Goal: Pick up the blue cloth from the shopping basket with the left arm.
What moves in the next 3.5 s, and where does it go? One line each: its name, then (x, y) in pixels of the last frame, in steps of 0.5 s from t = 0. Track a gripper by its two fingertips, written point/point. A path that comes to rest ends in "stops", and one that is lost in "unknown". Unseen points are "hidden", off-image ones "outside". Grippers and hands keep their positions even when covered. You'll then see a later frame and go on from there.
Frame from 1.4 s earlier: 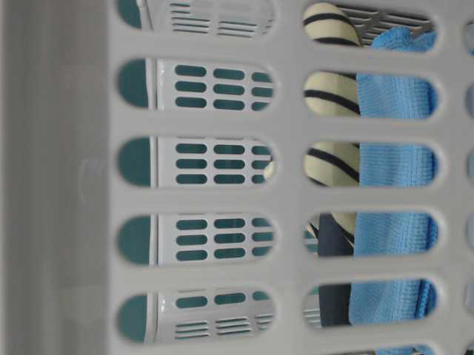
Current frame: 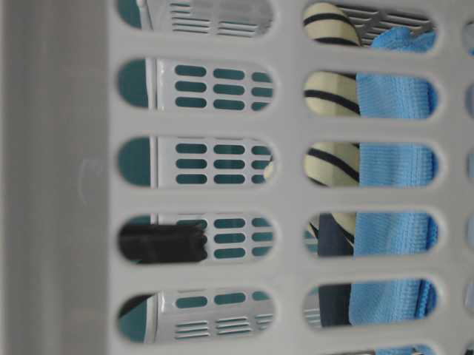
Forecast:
blue cloth: (400, 192) (403, 194) (406, 195) (258, 178) hidden hidden hidden hidden
black gripper: (206, 237)/(206, 254) (329, 211)/(326, 231) (453, 185)/(445, 207) (268, 174)/(266, 186) outside outside outside outside

